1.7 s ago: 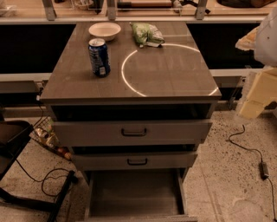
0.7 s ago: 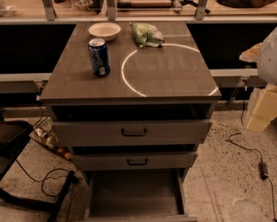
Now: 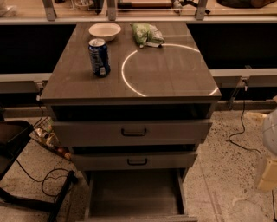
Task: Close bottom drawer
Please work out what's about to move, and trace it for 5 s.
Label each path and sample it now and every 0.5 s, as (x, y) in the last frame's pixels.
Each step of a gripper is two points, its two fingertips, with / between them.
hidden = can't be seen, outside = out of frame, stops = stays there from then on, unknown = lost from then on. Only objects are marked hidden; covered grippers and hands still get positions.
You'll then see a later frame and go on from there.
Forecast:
robot gripper with yellow fingers: (247, 115)/(257, 190) (239, 120)/(248, 193) (224, 141)/(231, 203) (205, 171)/(211, 217) (196, 190)/(202, 220) (192, 204)/(200, 220) (187, 209)/(196, 220) (179, 212)/(188, 220) (169, 214)/(178, 220) (164, 214)/(172, 220) (158, 215)/(165, 220)

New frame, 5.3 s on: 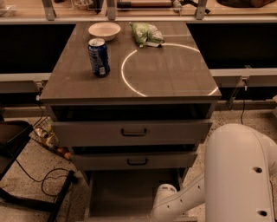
robot gripper with yellow fingers: (156, 216)/(163, 220) (154, 219)/(160, 220) (152, 220)/(159, 220) (152, 220)/(158, 220) stops

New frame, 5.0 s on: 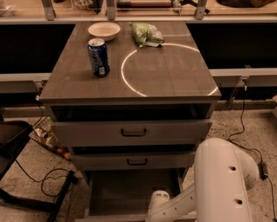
gray drawer with black handle: (136, 197) (136, 197) (136, 197) (136, 197) (136, 197) (136, 197) (136, 196) (136, 189) (135, 187) stops

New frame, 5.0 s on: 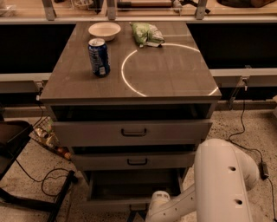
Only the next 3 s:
gray drawer with black handle: (135, 187) (135, 187) (135, 185) (135, 182) (135, 179) (134, 174) (134, 170)
robot gripper with yellow fingers: (153, 218)/(154, 220) (153, 210)/(154, 214) (154, 204)/(155, 208) (153, 201)/(154, 204) (151, 198)/(151, 202) (151, 190)/(152, 193) (151, 183)/(152, 187)

